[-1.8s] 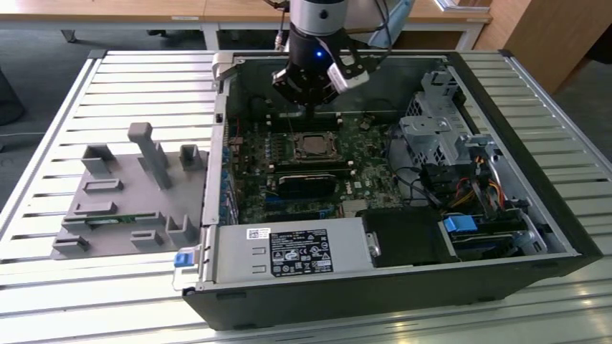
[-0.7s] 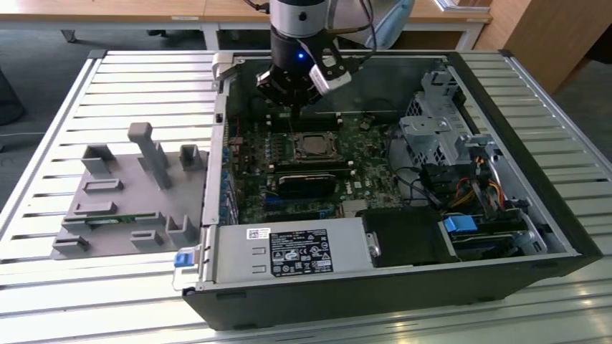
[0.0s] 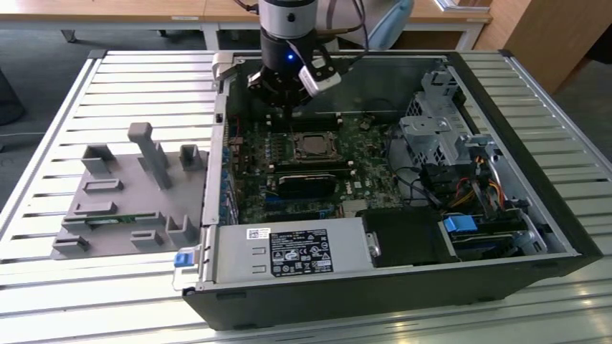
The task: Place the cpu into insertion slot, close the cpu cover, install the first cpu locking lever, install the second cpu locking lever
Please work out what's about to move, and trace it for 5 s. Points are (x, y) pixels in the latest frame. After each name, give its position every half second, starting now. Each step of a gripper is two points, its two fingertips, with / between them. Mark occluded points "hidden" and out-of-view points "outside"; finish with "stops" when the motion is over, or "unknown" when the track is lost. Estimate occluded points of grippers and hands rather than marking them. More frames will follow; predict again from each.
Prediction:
metal cpu locking lever: (291, 125) (291, 125) (291, 125) (291, 125) (291, 125) (291, 125) (293, 123) (303, 125) (309, 126) stops
gripper: (287, 127)/(287, 127) (284, 127)/(284, 127) (283, 126)/(282, 126) (280, 125)/(280, 125) (280, 122)/(279, 122) (281, 121)/(281, 121) (287, 121)/(287, 121) (297, 120)/(297, 120) (301, 120)/(301, 120) stops

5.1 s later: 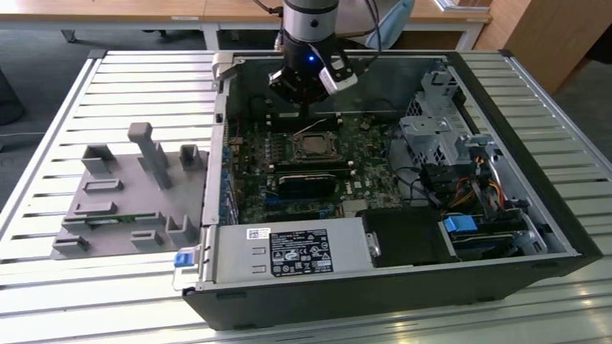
gripper: (303, 121)/(302, 121) (303, 123)/(303, 123) (304, 124)/(304, 124) (308, 125)/(308, 125) (309, 126)/(309, 126) (311, 127)/(310, 127) (312, 127)/(312, 127) (313, 128)/(312, 128) stops

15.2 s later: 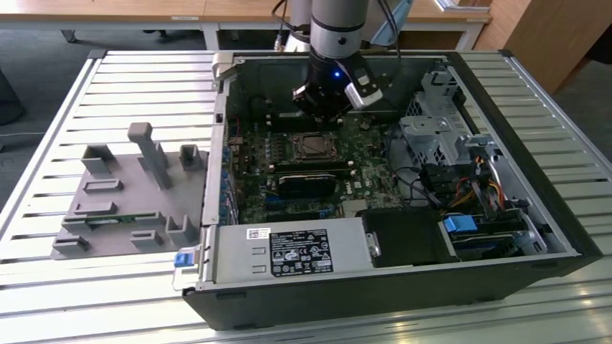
gripper: (323, 135)/(322, 135) (323, 137)/(323, 137) (324, 140)/(324, 141) (324, 141)/(324, 141) (325, 138)/(325, 138) (326, 140)/(325, 140) (326, 144)/(326, 144) (327, 148)/(327, 148) (325, 149)/(325, 149) (326, 152)/(325, 152) (326, 157)/(326, 157)

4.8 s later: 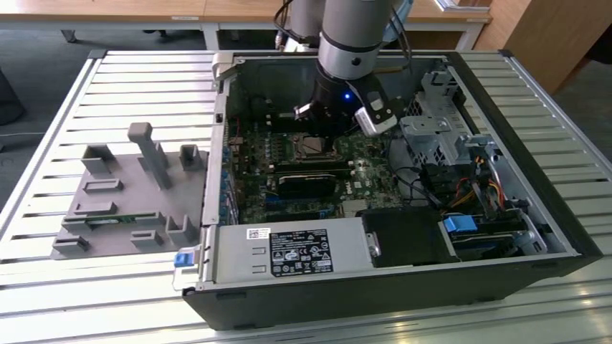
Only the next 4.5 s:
gripper: (326, 155)/(326, 155) (324, 157)/(323, 157) (322, 157)/(322, 157) (320, 157)/(319, 157) (316, 158)/(316, 158) (314, 160)/(313, 160) (313, 163)/(313, 163) (310, 163)/(309, 163) stops

